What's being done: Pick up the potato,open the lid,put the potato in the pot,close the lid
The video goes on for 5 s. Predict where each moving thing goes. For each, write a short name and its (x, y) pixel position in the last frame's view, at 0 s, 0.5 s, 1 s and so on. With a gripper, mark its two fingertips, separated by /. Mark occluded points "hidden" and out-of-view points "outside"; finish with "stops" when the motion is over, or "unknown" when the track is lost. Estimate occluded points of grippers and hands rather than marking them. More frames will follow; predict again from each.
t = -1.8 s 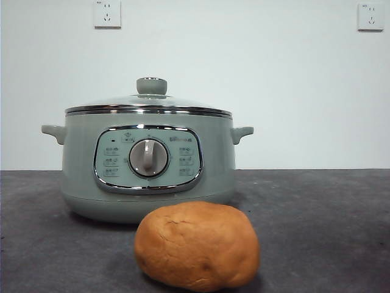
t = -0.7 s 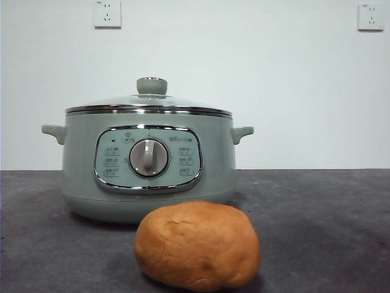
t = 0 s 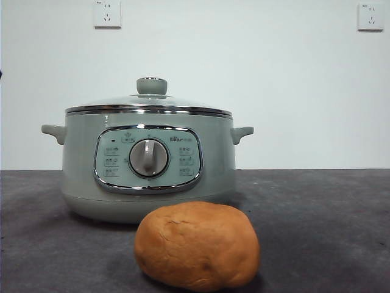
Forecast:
orange-brown potato: (197, 246) (197, 246) (197, 246) (197, 246) (197, 247) (270, 107) (322, 13) (334, 6) (272, 13) hidden hidden
glass pot lid with green knob: (149, 103) (149, 103) (149, 103) (149, 103) (149, 103) (149, 103) (149, 103) (149, 103) (107, 53) (45, 52) (0, 58)
left gripper: outside outside (27, 64)/(0, 101) (25, 67)/(0, 104) (49, 61)/(6, 100) (137, 41)/(93, 70) (180, 77)/(136, 88) (170, 92)/(141, 93) (125, 36)/(96, 38) (57, 35)/(40, 36) (10, 41)/(0, 41)
right gripper: outside outside (248, 118)/(300, 146) (154, 245)/(224, 218) (172, 269)/(223, 233) (253, 120)/(298, 99) outside outside (241, 14)/(299, 12) (177, 83)/(230, 86) (125, 141)/(179, 147)

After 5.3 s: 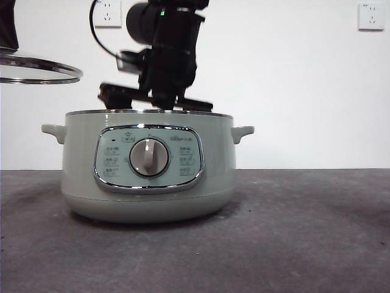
glass pot lid with green knob: (1, 65) (34, 63) (101, 75) (141, 92) (150, 103) stops
left gripper: (16, 49)/(0, 49) (56, 48)/(22, 46) (120, 59)/(89, 59) (159, 79)/(130, 79) (169, 94)/(141, 94) (168, 89)/(138, 90) (147, 50)/(102, 57) (86, 0)/(41, 8) (88, 0)/(44, 2) outside outside
right gripper: (121, 150)/(186, 155) (182, 10)/(241, 23) outside outside outside outside outside outside outside outside outside

